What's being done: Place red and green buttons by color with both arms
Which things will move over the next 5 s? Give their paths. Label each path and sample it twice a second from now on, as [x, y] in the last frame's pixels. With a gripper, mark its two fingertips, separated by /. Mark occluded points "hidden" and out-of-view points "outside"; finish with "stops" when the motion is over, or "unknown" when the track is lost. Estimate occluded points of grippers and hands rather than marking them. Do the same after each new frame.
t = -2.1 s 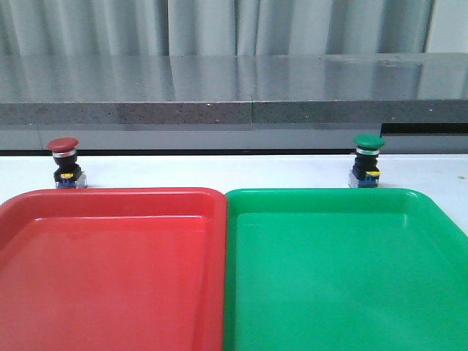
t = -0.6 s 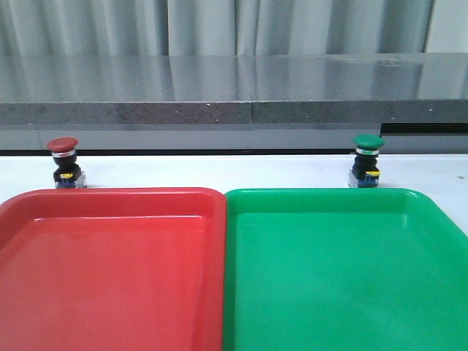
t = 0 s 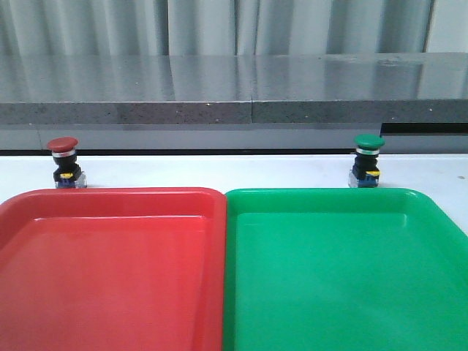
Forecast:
red push button: [67, 164] [67, 164] [67, 164] [66, 164] [65, 164] [65, 149] [64, 112] [63, 147] [62, 203] [61, 236] [61, 236]
robot's left gripper: outside outside/[42, 78] [68, 135]/[105, 130] [83, 168]/[117, 163] [88, 172]/[114, 169] [90, 159]/[111, 156] [85, 110]/[108, 106] [93, 144]/[121, 138] [94, 227]/[125, 223] [89, 241]/[122, 237] [85, 221]/[131, 215]

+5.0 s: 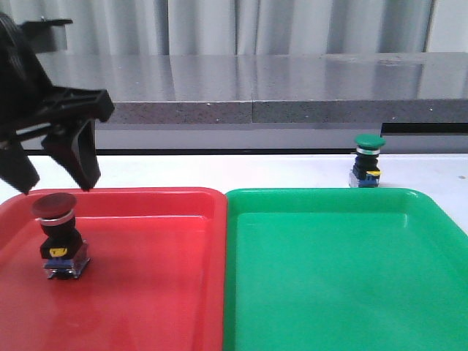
robot's left gripper: [85, 221]/[131, 215] [64, 95]/[74, 92] outside outside outside outside outside stops

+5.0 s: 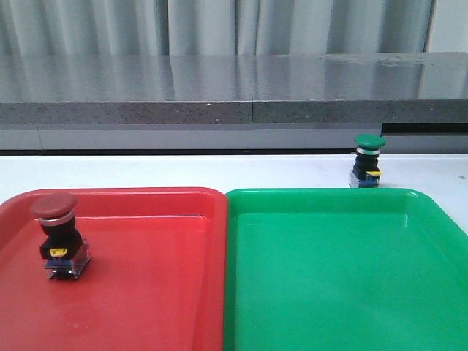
green push button: [367, 162] [367, 162] [367, 162] [361, 163] [353, 163] [346, 164] [326, 222] [317, 241] stops
robot's right gripper: outside [396, 65]/[453, 70] [351, 123]/[398, 127] [345, 153]/[383, 156] [347, 128]/[374, 130] [328, 124]/[362, 127] [292, 214]/[331, 217] [285, 222]/[330, 226] [323, 129]/[372, 136] outside outside

